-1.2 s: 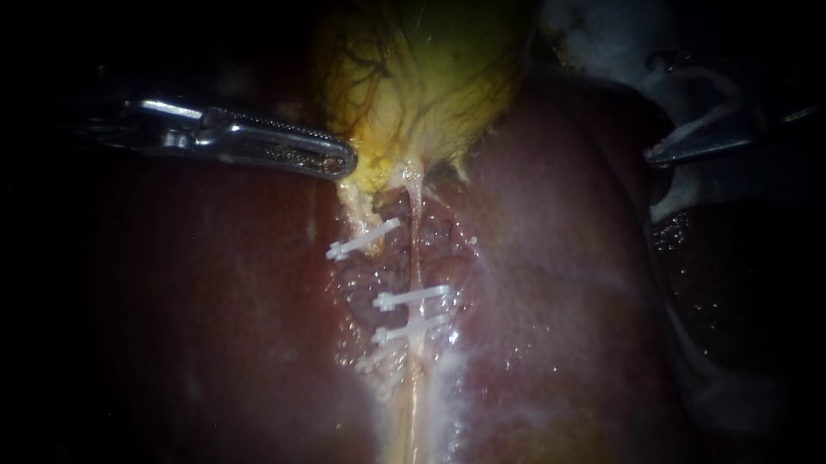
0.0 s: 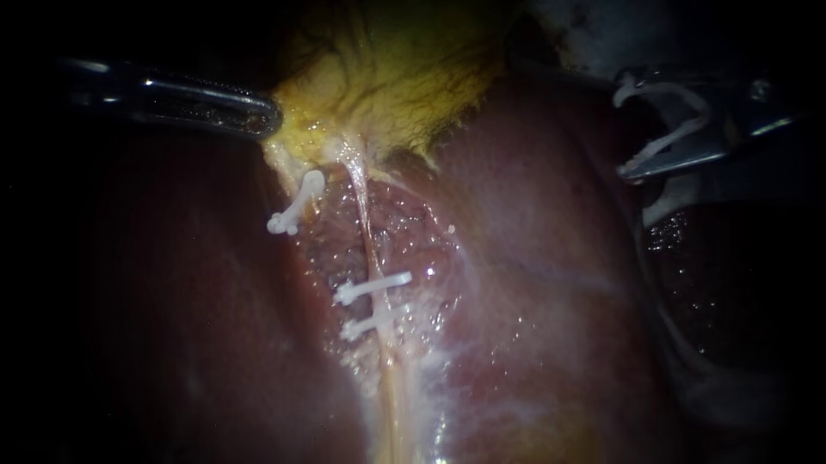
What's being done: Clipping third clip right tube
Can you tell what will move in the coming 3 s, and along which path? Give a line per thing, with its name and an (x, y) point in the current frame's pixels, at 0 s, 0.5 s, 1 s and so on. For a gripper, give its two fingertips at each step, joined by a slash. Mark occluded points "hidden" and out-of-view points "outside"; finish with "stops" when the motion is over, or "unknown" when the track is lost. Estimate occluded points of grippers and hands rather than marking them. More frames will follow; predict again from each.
white plastic surgical clip: (663, 124) (561, 193) (468, 227) (417, 230) (382, 226) (363, 238) (357, 244)
right gripper: (621, 79)/(623, 179) (514, 155)/(530, 249) (423, 198)/(439, 276) (379, 207)/(388, 269) (345, 209)/(354, 260) (322, 222)/(333, 269) (308, 241)/(315, 262)

